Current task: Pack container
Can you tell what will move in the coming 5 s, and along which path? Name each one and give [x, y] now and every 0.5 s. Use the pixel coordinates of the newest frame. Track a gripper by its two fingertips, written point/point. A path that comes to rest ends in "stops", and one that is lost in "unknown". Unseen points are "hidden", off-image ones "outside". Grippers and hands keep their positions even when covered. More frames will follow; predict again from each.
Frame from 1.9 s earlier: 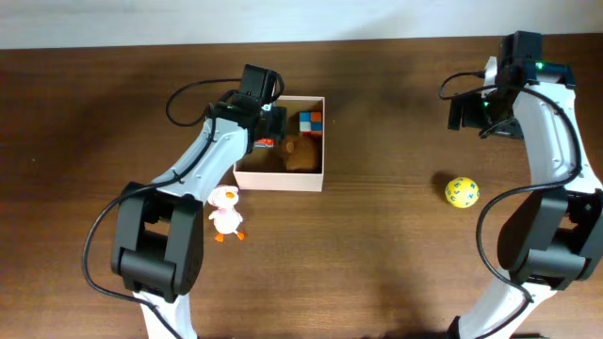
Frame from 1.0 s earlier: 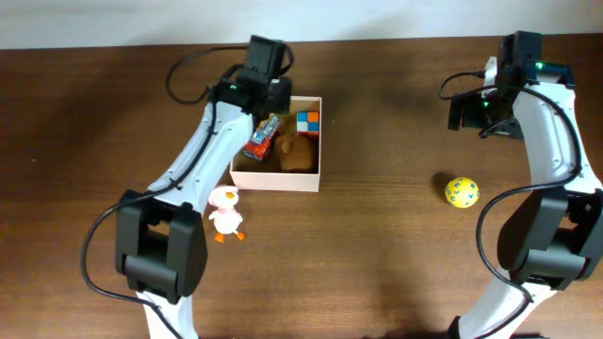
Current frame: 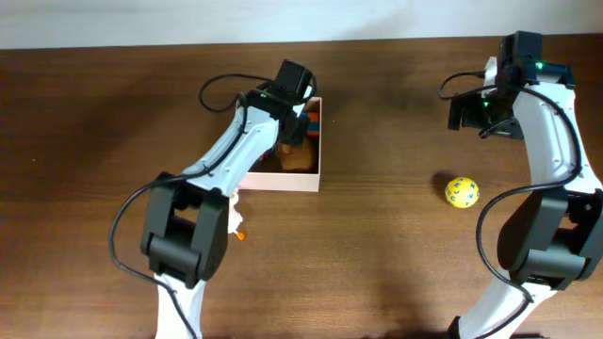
robot's left gripper: [286, 128]/[287, 128] [279, 122]/[279, 122] [272, 120]/[273, 120] [266, 116]/[270, 117] [240, 81]/[284, 97] [185, 131]/[236, 130] [207, 170]/[253, 168] [207, 201]/[252, 196] [207, 204]/[250, 199] [217, 205]/[238, 202] [213, 207]/[242, 203]

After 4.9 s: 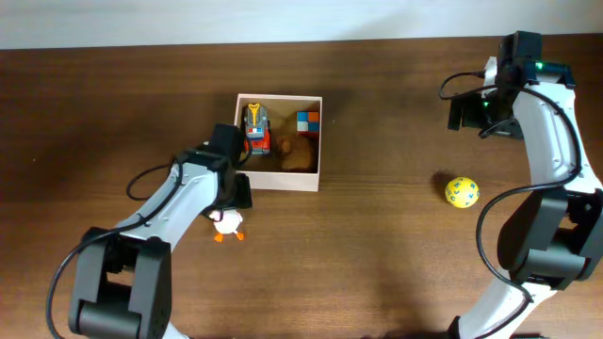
pink and white toy duck: [225, 213] [225, 213] [225, 213] [225, 213] [225, 213] [225, 213] [225, 213] [226, 212] [227, 212] [227, 205] [233, 169]
robot's left gripper: [213, 206]/[242, 202] [212, 214]/[240, 209] [212, 213]/[244, 206] [215, 200]/[250, 196] [205, 200]/[244, 195] [202, 221]/[240, 210] [212, 229]/[242, 217] [205, 228]/[233, 215] [213, 229]/[239, 220] [222, 227]/[233, 223] [211, 188]/[216, 187]

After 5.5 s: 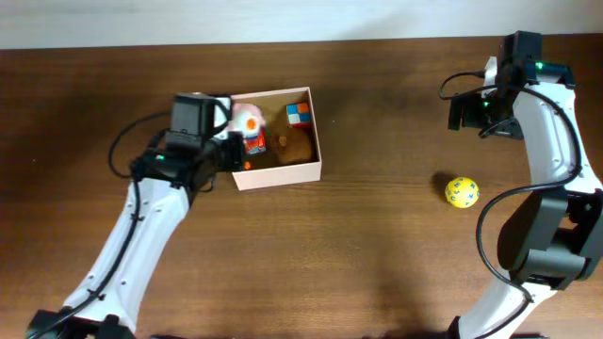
pink and white toy duck: [240, 132] [263, 125] [267, 130] [260, 143] [258, 157] stops
robot's left gripper: [235, 144]/[237, 144] [254, 134]/[255, 135] [256, 140]/[258, 141] [245, 140]/[264, 150] [240, 129]/[264, 141] [163, 87]/[203, 82] [122, 94]/[171, 80] stops
robot's right gripper: [451, 124]/[496, 130] [451, 124]/[496, 130] [451, 123]/[496, 130] [451, 123]/[496, 130] [451, 124]/[496, 130] [451, 124]/[496, 130] [451, 123]/[496, 130] [452, 140]/[497, 152] [446, 164]/[490, 176] [438, 181]/[480, 193] [447, 184]/[470, 191]

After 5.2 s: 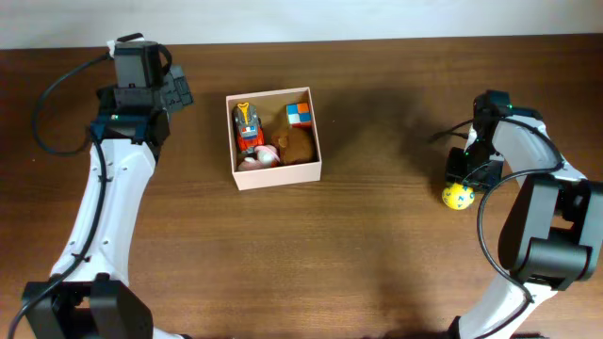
yellow ball with blue marks: [458, 195] [461, 187] [420, 104] [326, 78] [302, 78] [292, 93] [282, 109] [275, 118] stops
robot's right gripper: [449, 185]/[468, 191] [456, 175]/[466, 178] [409, 89]/[420, 90] [317, 67]/[324, 65] [290, 73]/[297, 71] [268, 100]/[274, 98] [253, 107]/[287, 94] [262, 104]/[297, 93] [362, 75]/[404, 76] [401, 74]/[443, 80] [401, 74]/[443, 79]

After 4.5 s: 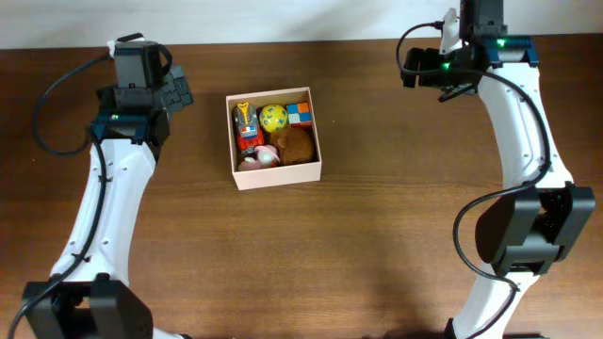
robot's right gripper: [401, 74]/[443, 80] [401, 74]/[443, 79] [402, 65]/[443, 70] [438, 12]/outside [475, 145]/[552, 120] [455, 208]/[520, 194] [442, 203]/[498, 196] [435, 205]/[488, 200] [430, 208]/[482, 203] stops

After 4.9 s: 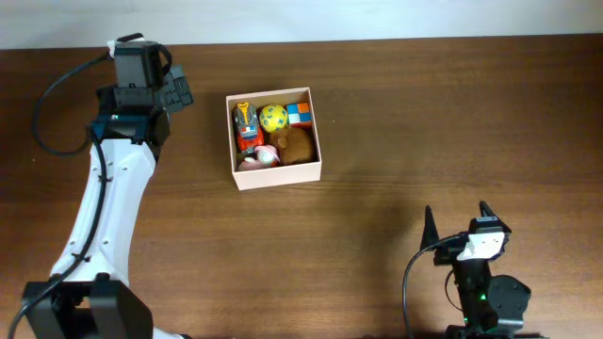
robot's left gripper: [122, 95]/[171, 80] [122, 95]/[171, 80] [122, 95]/[171, 80] [122, 95]/[171, 80] [122, 95]/[171, 80] [122, 98]/[171, 84] [107, 97]/[160, 80] [63, 183]/[126, 158] [100, 207]/[153, 185] [115, 217]/[165, 199] [126, 219]/[175, 203]

